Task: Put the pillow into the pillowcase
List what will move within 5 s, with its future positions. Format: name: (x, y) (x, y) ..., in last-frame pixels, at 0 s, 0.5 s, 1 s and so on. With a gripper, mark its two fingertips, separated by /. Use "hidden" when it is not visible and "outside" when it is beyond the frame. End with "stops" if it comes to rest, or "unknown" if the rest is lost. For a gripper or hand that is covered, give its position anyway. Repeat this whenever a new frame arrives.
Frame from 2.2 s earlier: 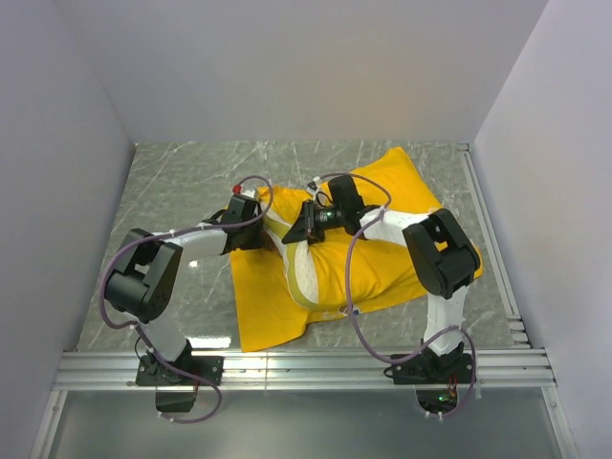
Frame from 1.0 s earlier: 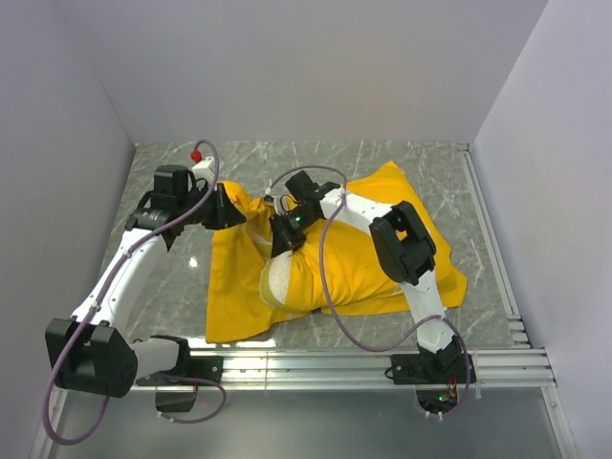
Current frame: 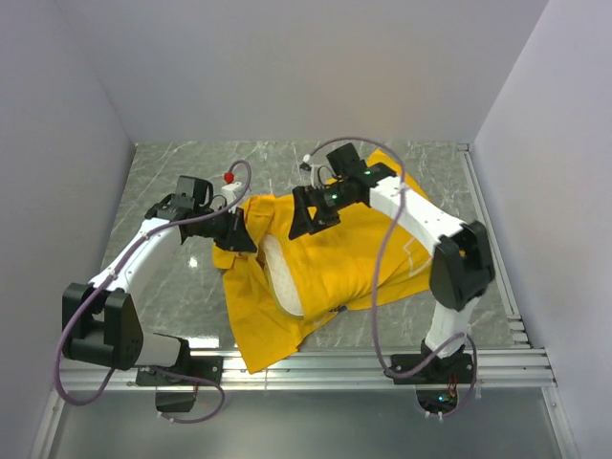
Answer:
white pillow: (347, 239) (349, 238) (349, 238) (345, 233) (332, 212) hidden hidden (316, 222) (314, 226) stops
yellow Pikachu pillowcase: (327, 249) (335, 245) (335, 245) (331, 241) (314, 225) (308, 209) (310, 223) (307, 232) (307, 234) stops
robot's left gripper: (257, 249)/(257, 249) (256, 243)/(256, 243) (256, 244)/(256, 244) (257, 248)/(257, 248) (260, 251)/(260, 251) (258, 226)/(258, 226) (253, 228)/(253, 228) (247, 255)/(247, 255) (247, 259)/(247, 259) (249, 243)/(249, 243) (248, 233)/(248, 233)
robot's right gripper: (289, 238)/(307, 234) (295, 307)/(310, 278) (270, 307)/(285, 277) (287, 269)/(287, 269) (278, 256)/(278, 256) (262, 258)/(262, 258) (258, 253)/(285, 249) (276, 252)/(302, 243) (285, 245)/(292, 242) (281, 243)/(304, 229) (289, 240)/(289, 240)

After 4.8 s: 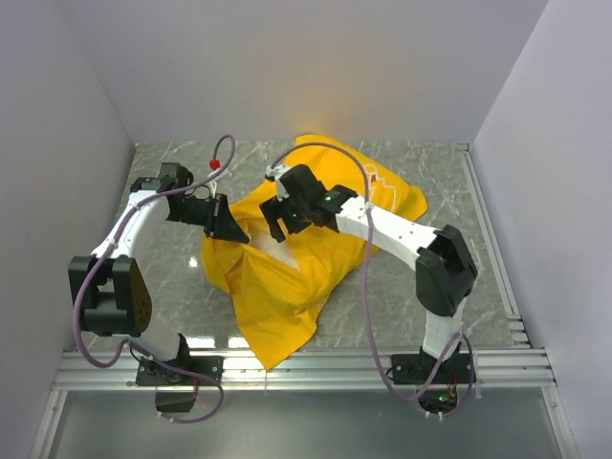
white pillow: (312, 227) (307, 230) (304, 235) (298, 240) (290, 245) (294, 240) (295, 239) (294, 240) (294, 241) hidden hidden
yellow Pikachu pillowcase: (305, 235) (300, 234) (294, 238) (286, 243) (275, 249) (283, 245) (285, 245) (284, 246) (281, 248) (280, 252) (293, 250)
robot's left gripper: (249, 239)/(249, 239) (245, 226)/(245, 226) (257, 213)/(271, 211) (187, 229)/(212, 226) (181, 220)/(182, 220) (180, 172)/(197, 173) (248, 238)/(254, 238) (242, 218)/(253, 220) (174, 226)/(196, 226) (169, 182)/(185, 182) (170, 199)/(193, 200)
robot's right gripper: (273, 235)/(295, 221) (299, 228)/(299, 228) (278, 230)/(278, 230) (250, 240)/(250, 240) (251, 273)/(251, 273) (269, 226)/(269, 226) (263, 229)/(263, 229) (259, 229)/(259, 229) (227, 255)/(234, 253) (280, 223)/(300, 218) (313, 242)/(331, 239)

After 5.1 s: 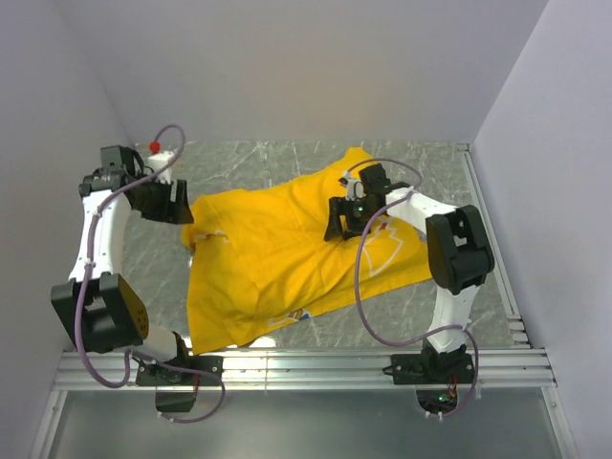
yellow Pikachu pillowcase: (297, 249) (306, 243) (304, 217) (304, 217) (304, 217) (308, 215) (320, 221) (325, 230) (314, 237) stops
robot's left gripper: (174, 217)/(194, 220) (226, 231)/(239, 230) (174, 198)/(196, 201) (165, 243)/(186, 253) (170, 244)/(191, 258) (178, 237)/(178, 237) (137, 134)/(137, 134) (115, 118)/(115, 118) (145, 163)/(164, 158) (171, 178)/(199, 184) (196, 236)/(222, 245)
robot's right gripper: (325, 240)/(343, 239) (325, 236)/(343, 238) (369, 212)/(394, 205) (405, 301)/(430, 284) (404, 285)/(418, 275) (414, 258)/(414, 258) (472, 146)/(472, 146) (492, 146)/(492, 146) (421, 169)/(445, 167) (416, 193)/(441, 188) (399, 259)/(427, 253)

